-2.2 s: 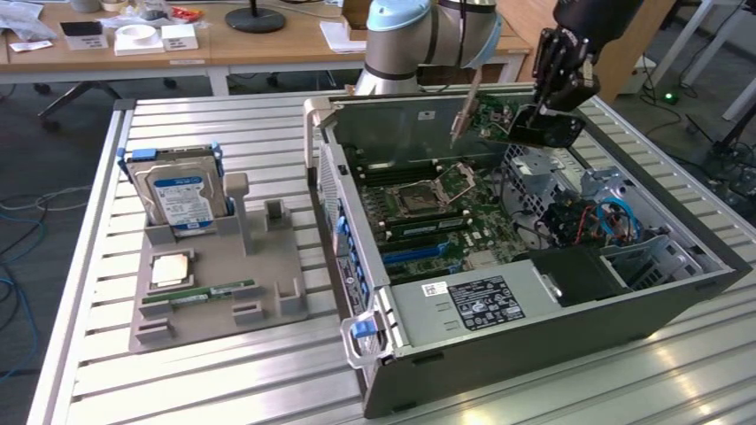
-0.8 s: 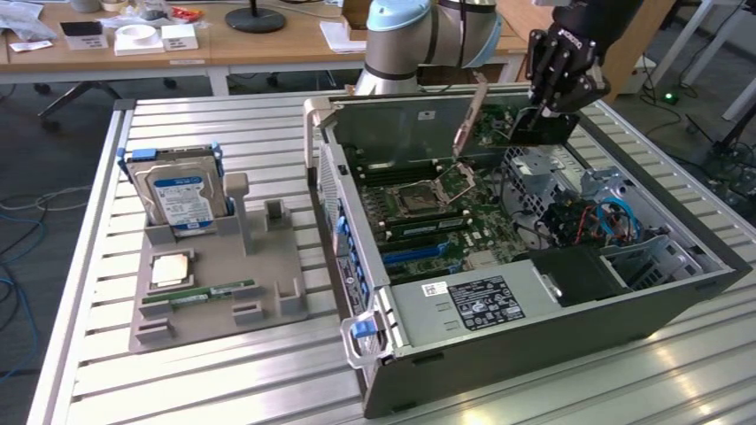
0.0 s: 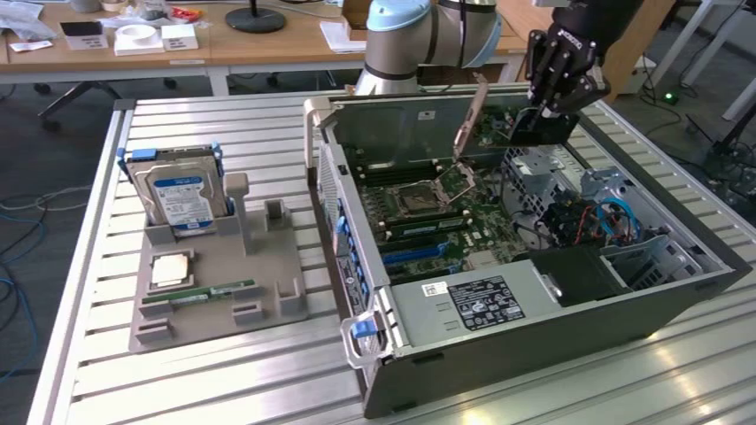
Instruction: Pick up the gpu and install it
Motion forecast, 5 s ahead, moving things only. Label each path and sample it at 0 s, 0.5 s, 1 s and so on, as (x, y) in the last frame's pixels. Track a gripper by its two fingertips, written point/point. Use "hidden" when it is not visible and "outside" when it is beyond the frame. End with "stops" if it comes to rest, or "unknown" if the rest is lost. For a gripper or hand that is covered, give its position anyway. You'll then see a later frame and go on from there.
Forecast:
graphics card with black fan: (515, 122) (515, 123) (514, 125) (514, 127) (513, 129) (510, 133) (508, 135) (505, 137) (501, 138) (498, 140) (495, 141)
gripper: (527, 120)/(533, 128) (527, 122)/(533, 130) (526, 123)/(533, 131) (526, 123)/(532, 131) (524, 126)/(530, 134) (521, 128)/(527, 137) (518, 131)/(524, 139) (518, 131)/(524, 139) (515, 132)/(521, 140) (510, 134)/(516, 142) (505, 137)/(511, 145)

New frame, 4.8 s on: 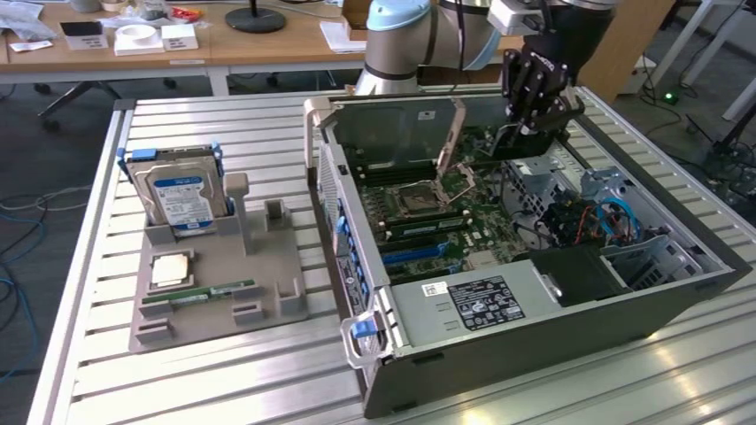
graphics card with black fan: (496, 141) (494, 142) (492, 144) (490, 146) (488, 148) (485, 151) (482, 155) (475, 161) (471, 165) stops
gripper: (507, 135)/(513, 144) (503, 138)/(509, 146) (499, 140)/(505, 148) (498, 142)/(504, 150) (498, 144)/(504, 152) (496, 146)/(502, 155) (493, 149)/(499, 158) (489, 154)/(494, 162) (482, 160)/(488, 169) stops

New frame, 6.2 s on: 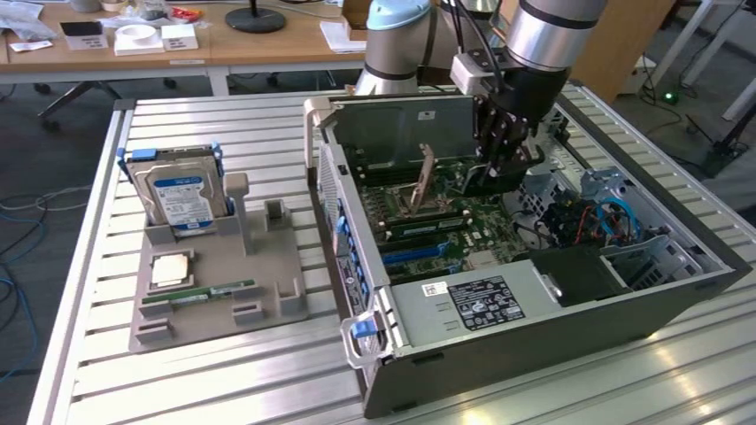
graphics card with black fan: (467, 178) (465, 183) (463, 187) (462, 192) (460, 196) (457, 198) (455, 198) (452, 199) (449, 200) (446, 201) (444, 203)
gripper: (478, 173)/(483, 182) (479, 176)/(484, 185) (477, 181)/(482, 190) (474, 186)/(479, 195) (471, 191)/(476, 200) (470, 192)/(474, 201) (467, 193)/(472, 202) (464, 193)/(469, 202) (461, 194)/(465, 203) (457, 195)/(462, 203) (454, 195)/(458, 204)

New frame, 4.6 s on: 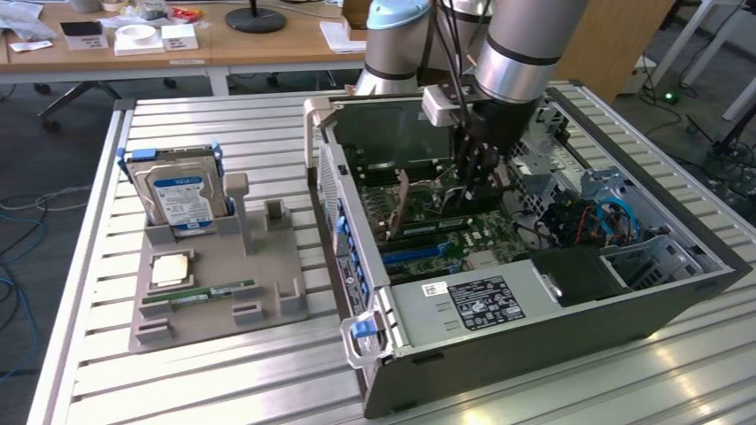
graphics card with black fan: (445, 202) (443, 203) (441, 205) (440, 208) (438, 211) (436, 215) (435, 217) (433, 219) (431, 220) stops
gripper: (457, 195)/(461, 203) (453, 195)/(457, 204) (452, 197)/(457, 206) (453, 200)/(457, 209) (451, 203)/(456, 212) (449, 207)/(454, 216) (448, 210)/(452, 218) (446, 210)/(450, 219) (443, 211)/(447, 220) stops

